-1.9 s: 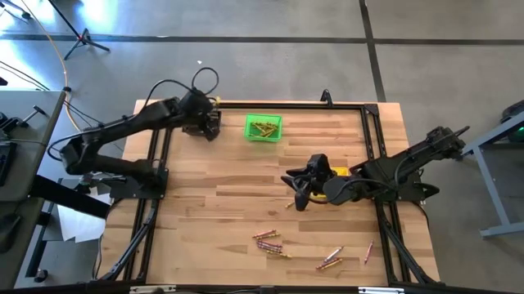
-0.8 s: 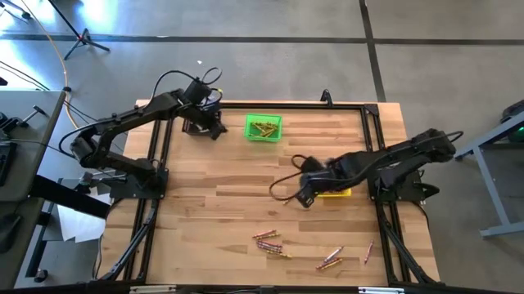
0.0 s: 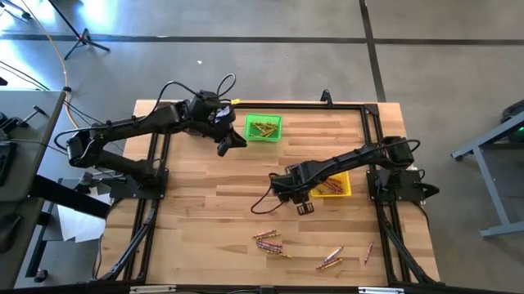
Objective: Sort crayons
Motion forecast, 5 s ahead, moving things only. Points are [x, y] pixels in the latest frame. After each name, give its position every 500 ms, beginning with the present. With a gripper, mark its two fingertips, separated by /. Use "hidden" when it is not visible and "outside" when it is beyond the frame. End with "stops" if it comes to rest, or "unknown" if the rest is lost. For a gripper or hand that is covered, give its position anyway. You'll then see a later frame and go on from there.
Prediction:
gold crayon: [294, 200] [294, 200] hidden hidden hidden [263, 128] stops
robot's left gripper: [246, 143]/[246, 145] [247, 147]/[247, 149] [247, 145]/[248, 148] [247, 145]/[248, 148] [247, 145]/[248, 148] [247, 144]/[247, 147] [247, 142]/[247, 146] [246, 140]/[247, 144] [247, 136]/[247, 140] [245, 123]/[246, 127] [243, 120]/[244, 123]
robot's right gripper: [296, 198]/[294, 192] [290, 200]/[288, 194] [291, 203]/[290, 197] [289, 200]/[289, 199] [268, 157]/[268, 156] [264, 116]/[264, 116] [265, 119]/[267, 117] [301, 162]/[305, 158] [325, 222]/[329, 218] [318, 262]/[324, 262] [336, 257]/[343, 257]

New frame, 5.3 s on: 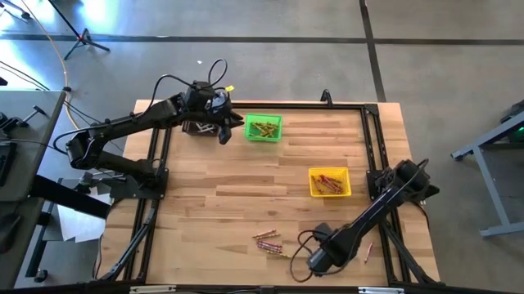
silver crayon: hidden hidden hidden hidden hidden hidden hidden hidden [315, 142] [301, 137] [288, 142]
robot's left gripper: [243, 120]/[244, 123] [247, 132]/[248, 134] [259, 142]/[260, 145] [262, 145]/[263, 148] [262, 146]/[263, 149] [262, 147]/[262, 149] [262, 146]/[262, 149] [261, 148]/[262, 151] [277, 135]/[277, 138] [285, 142]/[285, 149] [285, 136]/[285, 144]
robot's right gripper: [332, 255]/[337, 251] [342, 255]/[340, 249] [350, 256]/[347, 250] [342, 259]/[339, 253] [336, 258]/[333, 252] [335, 251]/[333, 247] [339, 243]/[338, 243] [331, 200]/[331, 200] [314, 143]/[315, 143] [300, 138]/[300, 138] [287, 144]/[287, 144]

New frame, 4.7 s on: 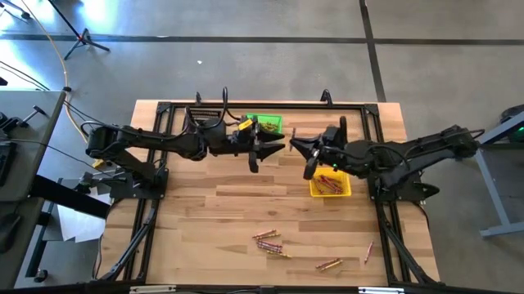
silver crayon: [292, 140] [285, 143] [279, 144] [278, 144] [271, 129] hidden [204, 126] hidden hidden hidden hidden
robot's left gripper: [285, 138]/[286, 146] [285, 133]/[285, 142] [284, 132]/[285, 141] [284, 133]/[285, 136] [274, 126]/[275, 126] [218, 115]/[218, 115] [201, 109]/[203, 110] [217, 121]/[221, 123] [241, 135]/[242, 137] [245, 130]/[246, 132] [246, 133]/[247, 135]
robot's right gripper: [292, 140]/[292, 140] [284, 145]/[284, 144] [278, 144]/[278, 144] [276, 145]/[276, 145] [283, 148]/[285, 144] [287, 155]/[290, 151] [287, 155]/[289, 152] [316, 198]/[320, 196] [364, 248]/[369, 246] [370, 252]/[376, 250] [371, 249]/[368, 243]

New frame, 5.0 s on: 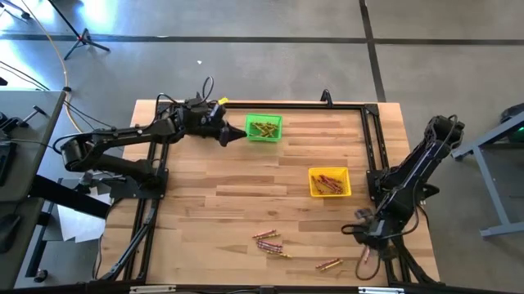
pink crayon: [368, 252] [368, 252] [368, 252] hidden hidden hidden hidden hidden hidden hidden [353, 208]
robot's left gripper: [246, 133]/[247, 135] [254, 164]/[254, 166] [255, 166]/[256, 168] [254, 168]/[255, 170] [254, 167]/[255, 170] [254, 167]/[255, 169] [254, 167]/[255, 169] [254, 161]/[255, 164] stops
robot's right gripper: [371, 249]/[368, 243] [373, 243]/[367, 239] [373, 246]/[367, 242] [369, 261]/[363, 257] [370, 262]/[364, 259] [364, 258]/[363, 257] [359, 254]/[358, 254] [348, 246]/[348, 245] [331, 228]/[331, 228] [324, 202]/[324, 202] [343, 196]/[343, 196]

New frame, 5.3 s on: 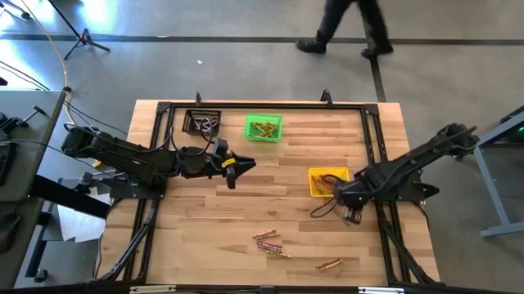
pink crayon: [346, 215] hidden hidden hidden [322, 238] [322, 238] [323, 237] hidden hidden [329, 180] hidden
robot's left gripper: [255, 161]/[256, 164] [255, 161]/[256, 164] [255, 162]/[256, 165] [256, 167]/[257, 170] [253, 174]/[254, 178] [250, 180]/[250, 185] [253, 170]/[253, 175] [256, 145]/[257, 149] [255, 127]/[256, 131] stops
robot's right gripper: [350, 207]/[351, 206] [332, 219]/[335, 214] [325, 231]/[328, 225] [321, 242]/[324, 235] [315, 241]/[319, 235] [318, 237]/[321, 233] [316, 238]/[316, 237] [323, 205]/[324, 204] [334, 176]/[334, 175] [331, 174]/[332, 170] [328, 192]/[331, 189]

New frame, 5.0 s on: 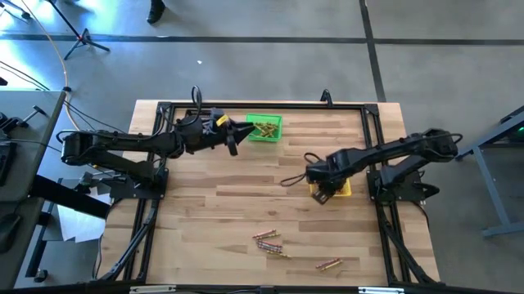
robot's left gripper: [254, 124]/[255, 127] [256, 141]/[256, 145] [254, 147]/[255, 150] [253, 146]/[255, 150] [253, 147]/[255, 150] [253, 146]/[255, 150] [253, 147]/[255, 150] [253, 147]/[255, 150] [253, 147]/[255, 150] [255, 147]/[255, 150] [250, 142]/[251, 146]
robot's right gripper: [328, 192]/[331, 189] [306, 232]/[308, 229] [320, 278]/[320, 274] [337, 273]/[334, 268] [337, 269]/[334, 265] [334, 271]/[331, 266] [330, 266]/[329, 265] [326, 276]/[326, 276] [305, 228]/[305, 228] [276, 158]/[276, 158] [256, 133]/[256, 133]

